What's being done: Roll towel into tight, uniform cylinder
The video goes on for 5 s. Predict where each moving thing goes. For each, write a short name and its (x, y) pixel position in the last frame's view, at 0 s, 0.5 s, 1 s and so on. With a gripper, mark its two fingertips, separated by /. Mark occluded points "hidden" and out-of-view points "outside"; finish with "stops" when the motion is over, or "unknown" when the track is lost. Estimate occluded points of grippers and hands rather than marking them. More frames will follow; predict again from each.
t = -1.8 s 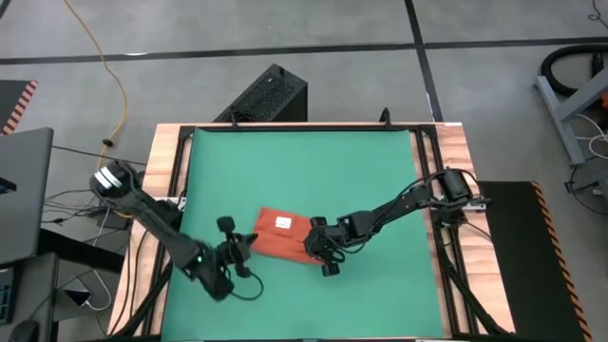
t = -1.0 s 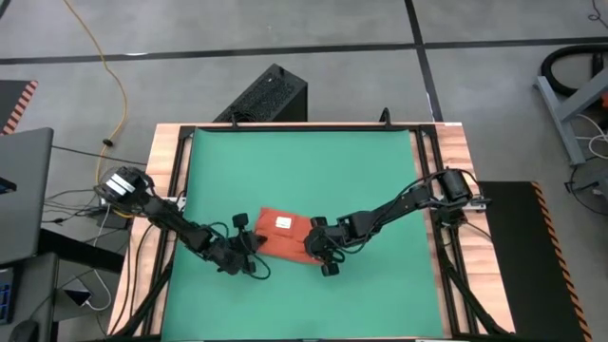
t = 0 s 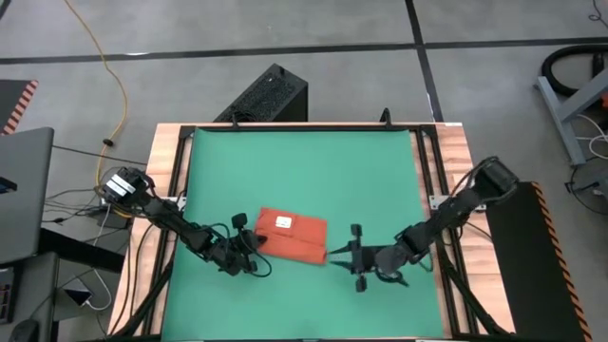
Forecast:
orange towel: (290, 236) (290, 236) (290, 236) (290, 236) (291, 238) (290, 237) (290, 233) (290, 221) (293, 216) stops
robot's left gripper: (263, 238)/(263, 238) (263, 239)/(263, 239) (263, 238)/(263, 238) (263, 239)/(263, 239) (263, 250)/(263, 250) (263, 256)/(263, 256) (259, 271)/(259, 271) (270, 257)/(270, 257) (276, 218)/(276, 218) (275, 214)/(275, 214) (270, 221)/(270, 221)
robot's right gripper: (331, 262)/(330, 253) (316, 271)/(314, 250) (319, 261)/(320, 243) (321, 250)/(321, 245) (322, 247)/(322, 246) (321, 241)/(322, 240) (318, 233)/(319, 233) (317, 222)/(317, 222) (319, 219)/(320, 219) (319, 220)/(320, 220) (315, 210)/(316, 210)

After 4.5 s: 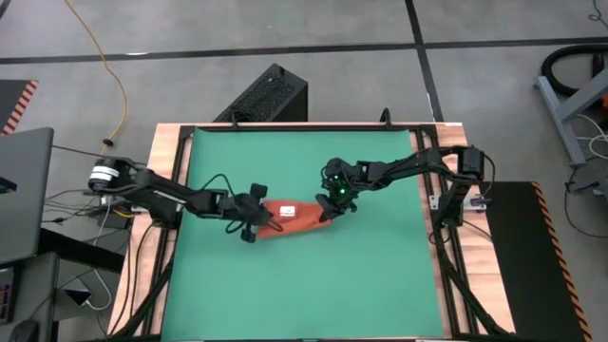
orange towel: (293, 217) (295, 217) (295, 219) (295, 221) (295, 220) (295, 220) (293, 223) (286, 228) (284, 231) (282, 235) (281, 236)
robot's left gripper: (275, 214)/(275, 214) (270, 221)/(270, 221) (268, 237)/(268, 237) (270, 237)/(270, 237) (273, 234)/(273, 234) (268, 230)/(268, 230) (262, 227)/(262, 227) (267, 217)/(267, 217) (274, 216)/(274, 216) (267, 234)/(267, 234) (266, 240)/(266, 240)

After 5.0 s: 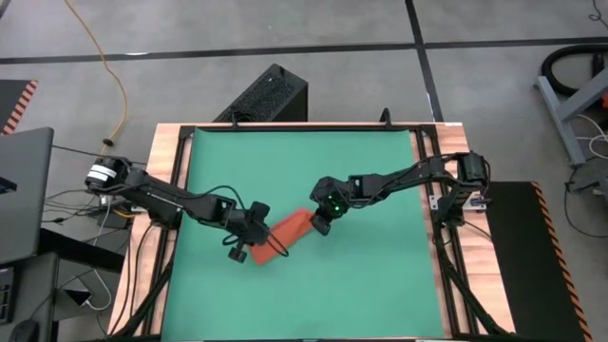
orange towel: (281, 236) (282, 235) (282, 234) (282, 234) (281, 237) (279, 239) (279, 239) (277, 238) (281, 236) (289, 234) (292, 224)
robot's left gripper: (266, 240)/(266, 240) (266, 238)/(266, 238) (264, 237)/(264, 237) (259, 233)/(259, 233) (265, 225)/(265, 225) (277, 233)/(277, 233) (276, 246)/(276, 246) (260, 243)/(260, 243) (259, 235)/(259, 235) (274, 231)/(274, 231) (282, 215)/(282, 215)
robot's right gripper: (310, 220)/(311, 218) (309, 220)/(310, 215) (301, 210)/(305, 199) (298, 212)/(299, 209) (296, 226)/(296, 225) (296, 230)/(296, 229) (296, 230)/(296, 229) (288, 220)/(288, 219) (287, 226)/(287, 226) (290, 220)/(290, 219) (298, 218)/(299, 218)

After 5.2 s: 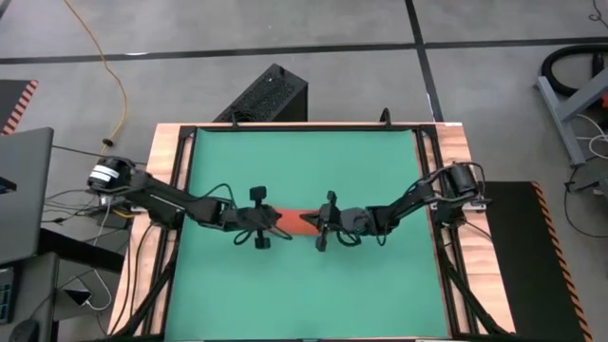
robot's left gripper: (283, 215)/(283, 215) (274, 217)/(274, 217) (270, 223)/(270, 223) (274, 223)/(274, 223) (257, 213)/(257, 213) (237, 192)/(237, 192) stops
robot's right gripper: (301, 217)/(301, 216) (299, 221)/(299, 220) (301, 220)/(302, 220) (297, 219)/(297, 219) (321, 206)/(321, 205) (367, 198)/(367, 197) (374, 201)/(374, 200) (372, 204)/(372, 203) stops

